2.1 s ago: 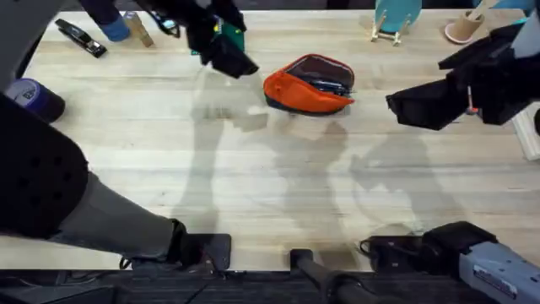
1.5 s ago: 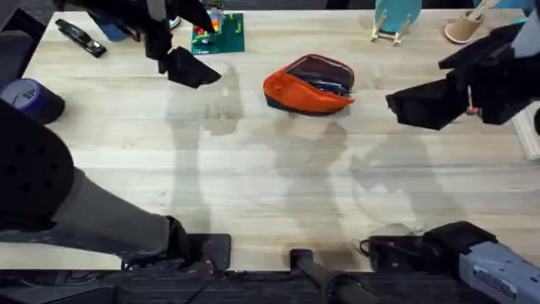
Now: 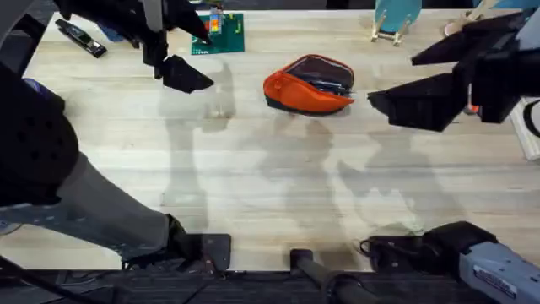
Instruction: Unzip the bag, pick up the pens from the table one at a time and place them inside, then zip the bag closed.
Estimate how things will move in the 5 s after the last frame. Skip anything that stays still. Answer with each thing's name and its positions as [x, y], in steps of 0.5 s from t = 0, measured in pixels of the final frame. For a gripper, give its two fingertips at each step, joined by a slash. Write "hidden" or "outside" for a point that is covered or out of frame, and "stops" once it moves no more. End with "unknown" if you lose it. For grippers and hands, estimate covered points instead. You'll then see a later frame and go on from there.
robot's right gripper: [373, 91]/[413, 59] [360, 73]/[398, 57] [341, 59]/[376, 77] [307, 62]/[345, 78] [272, 64]/[317, 75] [258, 71]/[305, 79] [258, 72]/[305, 80] [252, 71]/[296, 80] [243, 71]/[285, 80] [246, 69]/[286, 79] [255, 68]/[292, 80]

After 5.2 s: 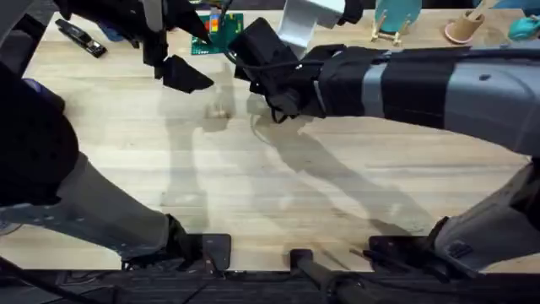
robot's right gripper: [258, 68]/[293, 79] [266, 69]/[292, 77] [274, 72]/[288, 77] [277, 74]/[284, 76] [280, 76]/[280, 76] [280, 75]/[280, 75] [281, 69]/[282, 69] [282, 59]/[283, 60] [271, 43]/[294, 53] [264, 37]/[305, 56] [260, 48]/[305, 60]

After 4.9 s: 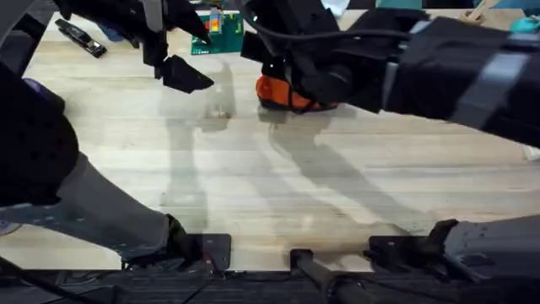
robot's right gripper: [264, 48]/[307, 62] [238, 76]/[286, 72] [245, 85]/[293, 85] [242, 90]/[284, 91] [245, 79]/[284, 84] [250, 69]/[288, 76] [255, 75]/[286, 80] [263, 77]/[282, 80] [265, 82]/[278, 83] [257, 85]/[277, 87] [257, 85]/[278, 87]

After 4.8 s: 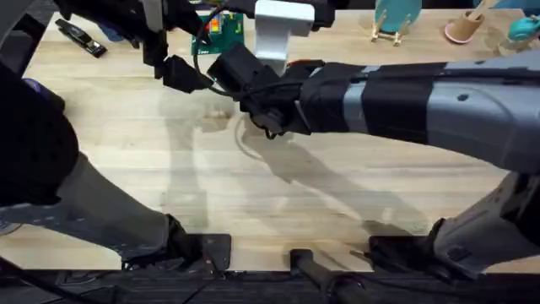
robot's left gripper: [210, 41]/[214, 78] [210, 41]/[214, 78] [210, 41]/[214, 78] [210, 41]/[214, 78] [210, 41]/[214, 78] [210, 41]/[214, 78] [210, 39]/[214, 77] [209, 32]/[213, 71] [210, 35]/[214, 73] [220, 39]/[222, 75] [236, 55]/[237, 85]
robot's right gripper: [256, 86]/[277, 88] [261, 82]/[282, 84] [271, 83]/[271, 83] [272, 83]/[272, 83] [274, 69]/[274, 69] [275, 69]/[275, 69] [279, 66]/[279, 66] stops

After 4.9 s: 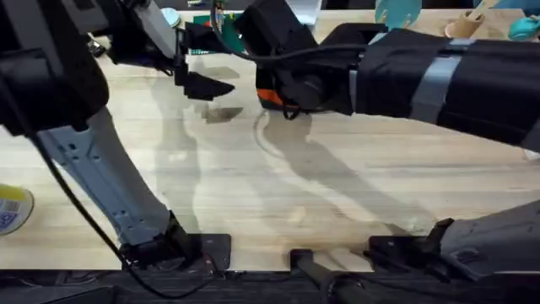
robot's left gripper: [232, 51]/[233, 82] [254, 59]/[253, 89] [271, 66]/[267, 97] [280, 74]/[277, 92] [278, 83]/[278, 83] [278, 83]/[278, 83] [278, 83]/[278, 83] [278, 83]/[278, 83] [279, 82]/[278, 84] [280, 69]/[274, 101] [254, 59]/[253, 87]
robot's right gripper: [281, 64]/[281, 64] [281, 64]/[281, 64] [279, 61]/[279, 61] [279, 61]/[279, 61] [280, 62]/[280, 62] [290, 65]/[290, 65] [304, 65]/[304, 65] [331, 46]/[331, 46] [308, 45]/[354, 49] [305, 49]/[351, 52] [303, 54]/[349, 56]

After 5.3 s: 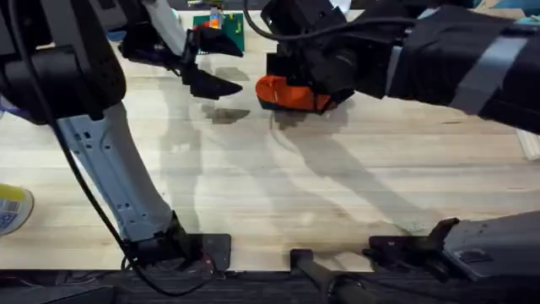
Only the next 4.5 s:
robot's left gripper: [242, 54]/[241, 82] [228, 52]/[229, 79] [223, 51]/[224, 78] stops
robot's right gripper: [290, 64]/[334, 66] [264, 74]/[310, 75] [251, 84]/[295, 91] [245, 92]/[285, 97] [255, 80]/[294, 89] [250, 81]/[287, 89] [257, 85]/[281, 90] [266, 84]/[277, 87] [271, 86]/[271, 86] [271, 79]/[271, 79]

